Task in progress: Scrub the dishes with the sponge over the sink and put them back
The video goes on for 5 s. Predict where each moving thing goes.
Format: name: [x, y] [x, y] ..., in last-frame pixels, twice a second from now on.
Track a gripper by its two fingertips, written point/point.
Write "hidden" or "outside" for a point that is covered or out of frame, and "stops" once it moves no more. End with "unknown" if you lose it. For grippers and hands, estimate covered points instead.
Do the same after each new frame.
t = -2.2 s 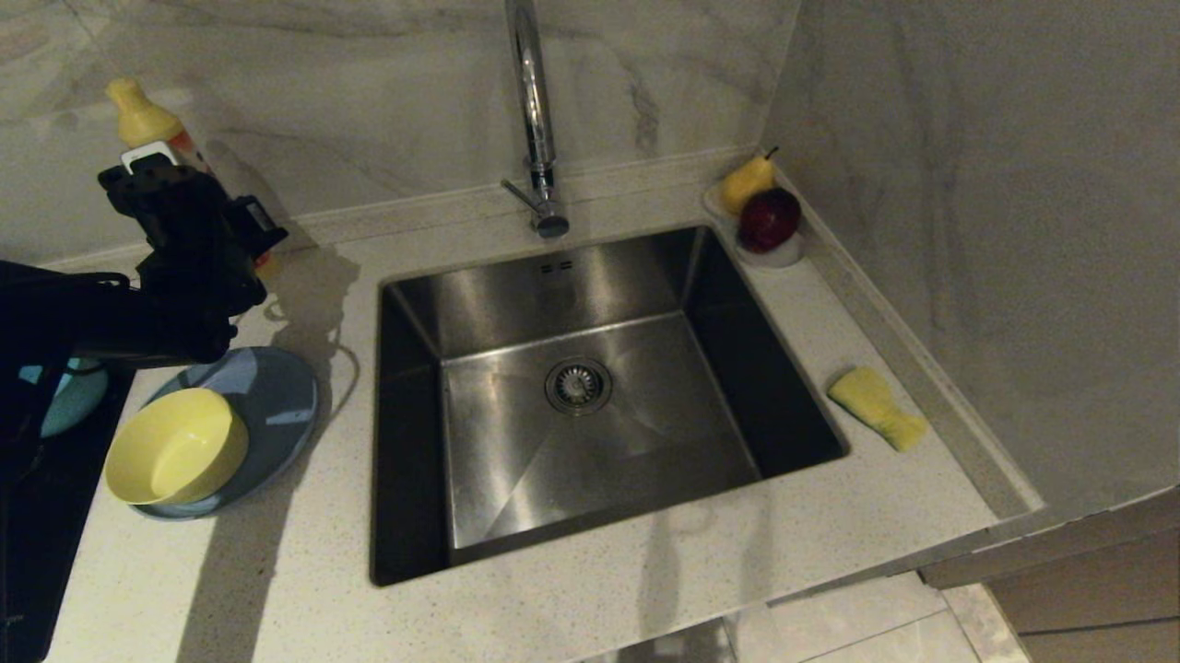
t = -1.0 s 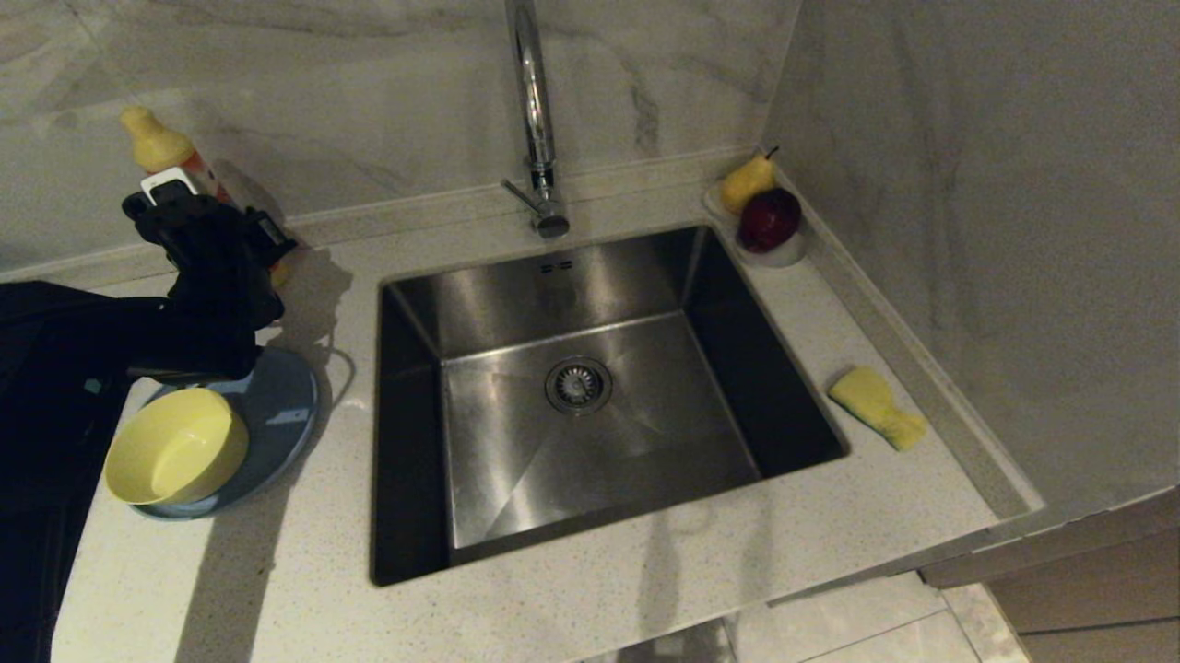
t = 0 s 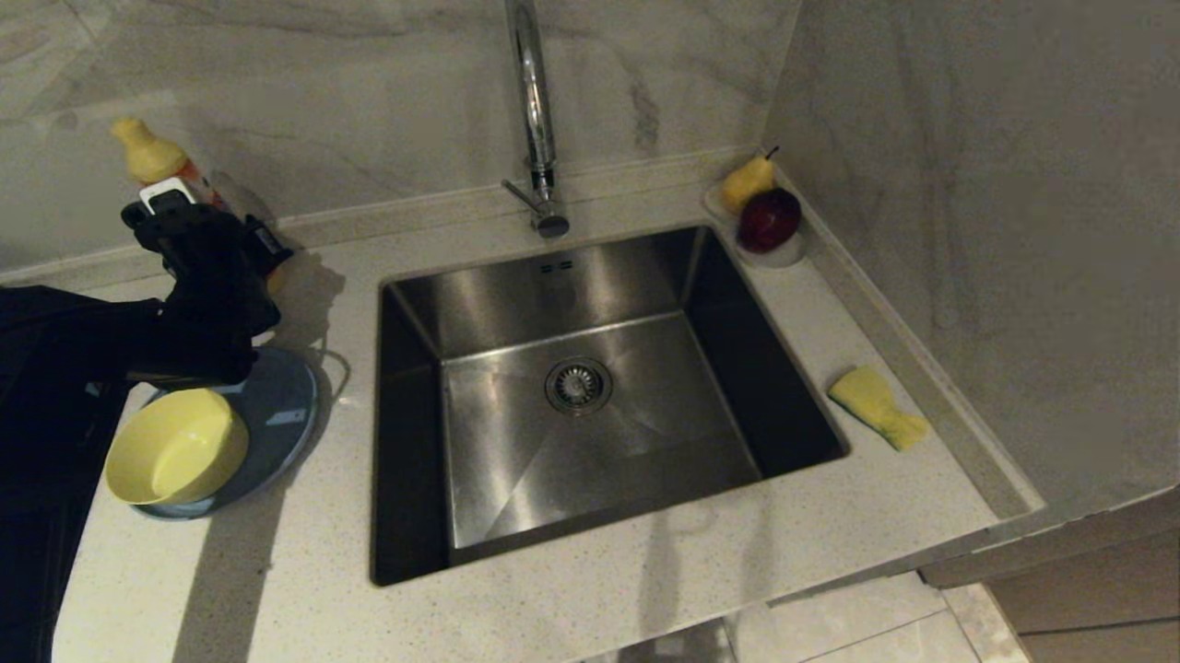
robot's left gripper: [197, 240]/[247, 221] [176, 227]/[247, 200] [99, 136]/[193, 101] outside outside outside outside [63, 146]/[64, 145] [249, 56]/[250, 55] [369, 82]/[370, 81] [400, 106]/[400, 106]

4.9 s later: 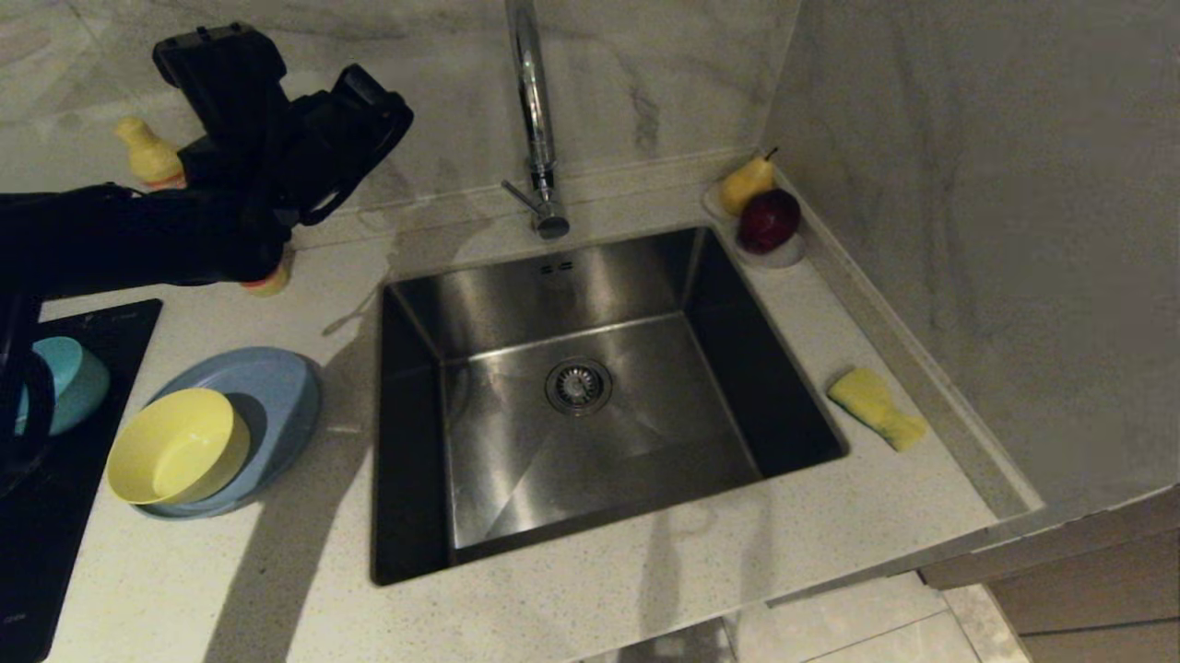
robot's left gripper: [394, 103]/[395, 102] [439, 120]/[439, 119] [462, 141]/[462, 140] [475, 162]/[475, 161] [486, 176]/[486, 175] [495, 182]/[495, 182] [500, 191]/[500, 190] [496, 201]/[497, 200] [487, 175]/[488, 174] [492, 165]/[493, 164] [504, 187]/[504, 186]

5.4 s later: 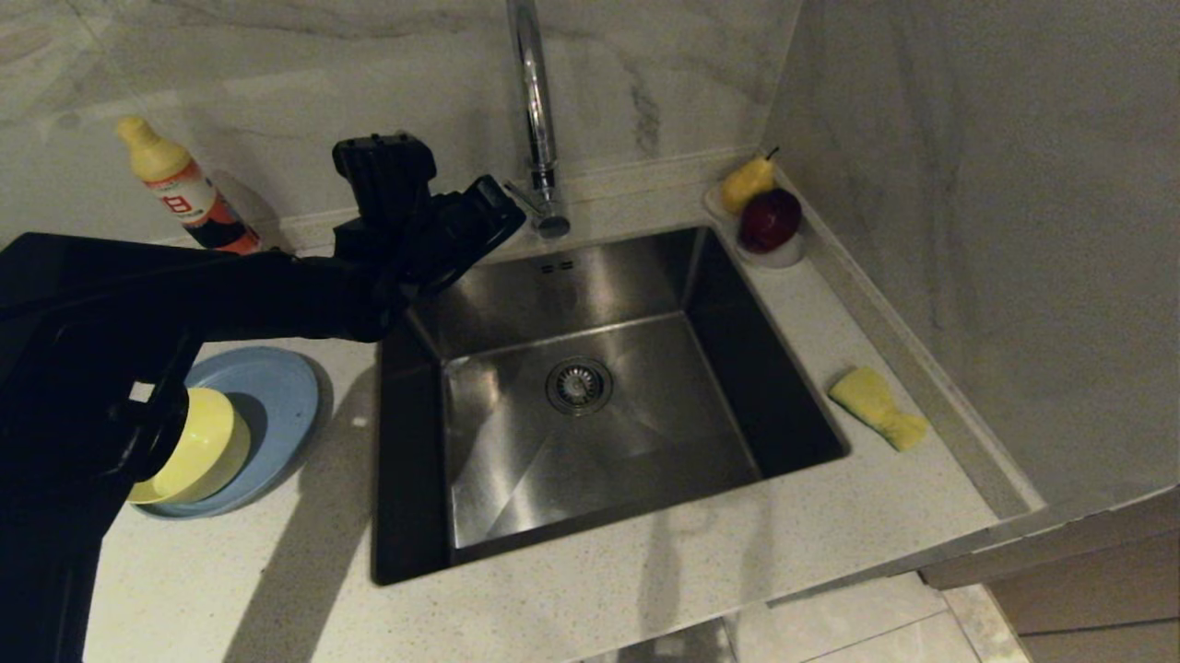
robot's left gripper: [507, 202]/[507, 201] [497, 177]/[498, 176] [490, 163]/[491, 162] [494, 172]/[495, 171] [497, 179]/[498, 178] [497, 173]/[498, 173] [492, 174]/[493, 173] [489, 161]/[490, 161] [495, 175]/[496, 175] stops

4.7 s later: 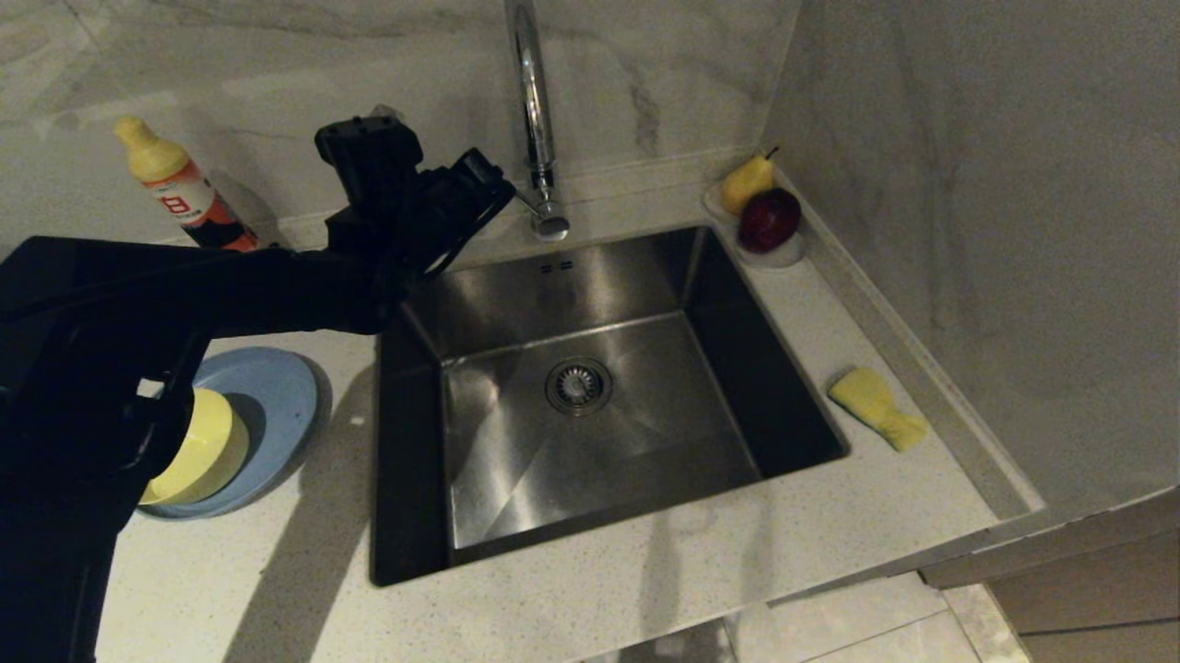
robot's left gripper: [493, 172]/[493, 172] [489, 167]/[490, 166] [491, 167]/[491, 167] [498, 177]/[498, 177] [508, 198]/[509, 197] [494, 184]/[495, 183] [404, 124]/[405, 123] [200, 77]/[201, 76] outside outside outside

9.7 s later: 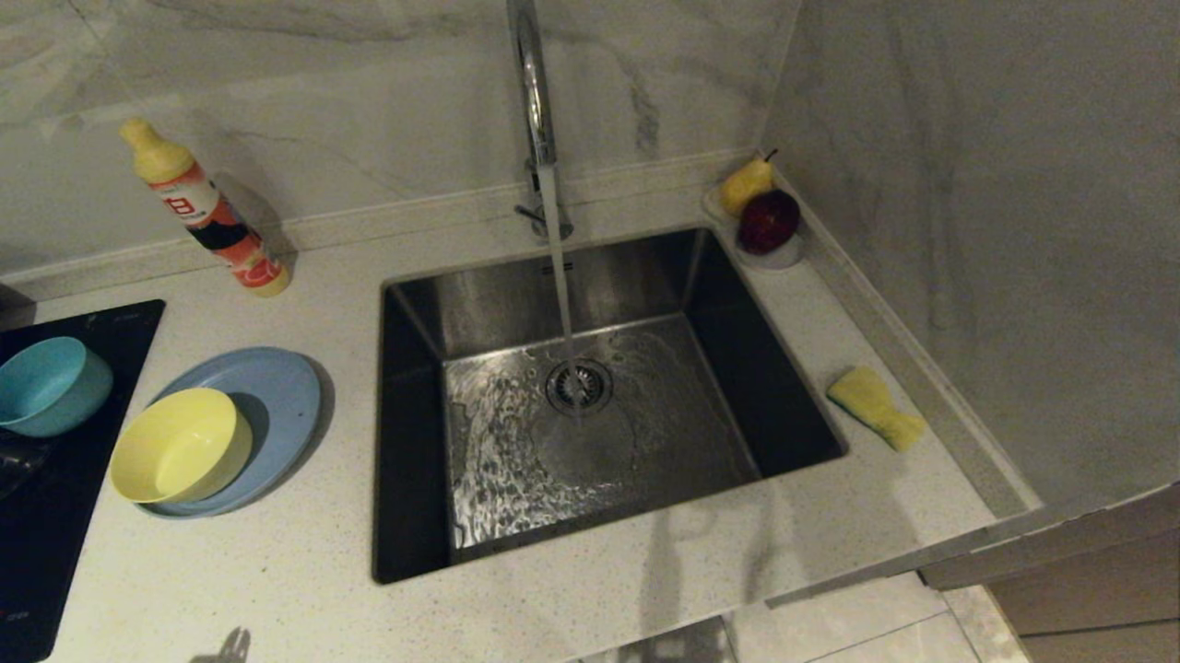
robot's right gripper: outside [1144, 508]/[1146, 507] [1037, 528]/[1047, 521] [956, 562]/[1013, 524] [899, 564]/[970, 517] [878, 536]/[950, 484] [877, 510]/[950, 461] [865, 500]/[937, 453] [867, 495]/[932, 451] [903, 468]/[907, 465] [906, 463]/[908, 462]

